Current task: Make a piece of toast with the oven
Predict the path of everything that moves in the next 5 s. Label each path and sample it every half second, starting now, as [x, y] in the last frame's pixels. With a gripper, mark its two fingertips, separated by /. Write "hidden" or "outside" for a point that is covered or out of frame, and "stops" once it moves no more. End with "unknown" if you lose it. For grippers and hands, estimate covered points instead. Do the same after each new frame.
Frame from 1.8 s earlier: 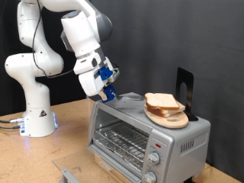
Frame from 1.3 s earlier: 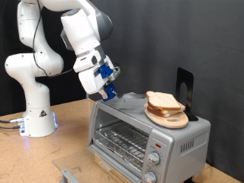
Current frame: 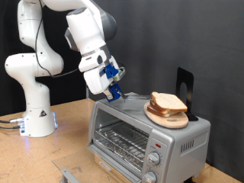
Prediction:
slice of white bread: [169, 102] [170, 103] [171, 103] [172, 103] stops
slotted spatula with blue grip block: [119, 94] [121, 95] [122, 95] [122, 93] [124, 92] [122, 94] [119, 93] [114, 90] [111, 95] [119, 108] [130, 107]
gripper: [112, 97]/[115, 93] [113, 98]/[116, 94] [113, 99]/[117, 95] [114, 96]/[117, 91] [115, 95]/[119, 90] [114, 98]/[117, 92] [112, 97]/[114, 92] [106, 93]/[109, 89] [101, 99]/[106, 94] [110, 111]/[114, 106] [122, 112]/[124, 106]

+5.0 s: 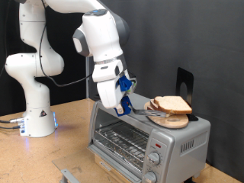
slice of white bread: [173, 104] [173, 104] [173, 103] [172, 104] [172, 104] [172, 104] [174, 105] [175, 105] [174, 101] [165, 91] [156, 87]
slotted spatula with blue grip block: [130, 107] [132, 104] [132, 104] [130, 103] [132, 102] [138, 100] [146, 101] [151, 101] [152, 100] [143, 91] [135, 87]
gripper: [122, 112]/[124, 106] [125, 108]/[127, 103] [124, 107]/[126, 102] [122, 108]/[124, 102] [123, 106]/[125, 100] [129, 102]/[131, 97] [137, 104]/[139, 98] [144, 105]/[146, 99] [146, 104]/[147, 99] [137, 94]/[138, 90] [129, 90]/[130, 85]

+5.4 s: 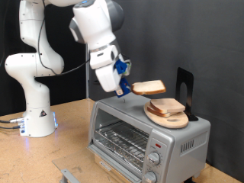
slice of white bread: [149, 88] [124, 88] [112, 87] [107, 104] [102, 121] [97, 138] [104, 138] [111, 139] [116, 138] [110, 136] [109, 135]
slotted spatula with blue grip block: [128, 88] [103, 89] [92, 88] [87, 104] [83, 120] [78, 135] [85, 135] [92, 134] [98, 133] [88, 133] [85, 131]
gripper: [121, 93]/[122, 87] [95, 94]/[98, 88] [84, 93]/[87, 87] [77, 113]/[81, 107] [71, 132]/[75, 125] [69, 140]/[74, 133] [72, 140]/[76, 134] [82, 139]/[85, 132] [90, 136]/[92, 130] [80, 137]/[81, 130] [78, 134]/[78, 128]

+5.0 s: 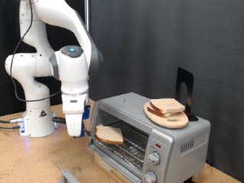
slice of white bread: [109, 135] [112, 133] [125, 138] [126, 137] [127, 135] [127, 134] [129, 133] [130, 133] [129, 135] stops
slotted spatula with blue grip block: [85, 131] [87, 128] [100, 130] [96, 129] [92, 127] [87, 125] [89, 124] [89, 124] [80, 120] [75, 116] [75, 101]
gripper: [78, 134]/[78, 128] [79, 131]/[80, 125] [91, 134]/[93, 127] [93, 135]/[93, 128] [83, 131]/[83, 124] [80, 128]/[81, 122] [86, 128]/[88, 122] [82, 128]/[83, 121] [72, 125]/[74, 118] [64, 121]/[67, 114] [67, 107]/[69, 101]

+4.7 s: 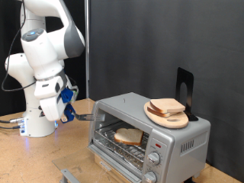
slotted spatula with blue grip block: [74, 115] [75, 93] [84, 89] [109, 82] [124, 77] [128, 83] [128, 94] [129, 98] [132, 99] [134, 99] [135, 98]
gripper: [66, 119]/[68, 113] [67, 98]/[69, 92] [77, 94]/[78, 88] [102, 87]/[102, 82] [120, 79]/[119, 75] [123, 86]/[122, 82] [123, 97]/[122, 92] [124, 101]/[122, 93] [127, 101]/[124, 93] [130, 100]/[126, 93] [132, 100]/[127, 94]

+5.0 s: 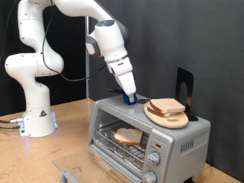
gripper: [132, 100]/[127, 94] [132, 100]/[127, 94] [131, 100]/[127, 95] [133, 101]/[127, 98] [135, 100]/[128, 98] [138, 98]/[130, 99] [137, 98]/[129, 99] [133, 99]/[127, 96] [132, 98]/[125, 95] [131, 100]/[127, 97] [131, 103]/[126, 98]

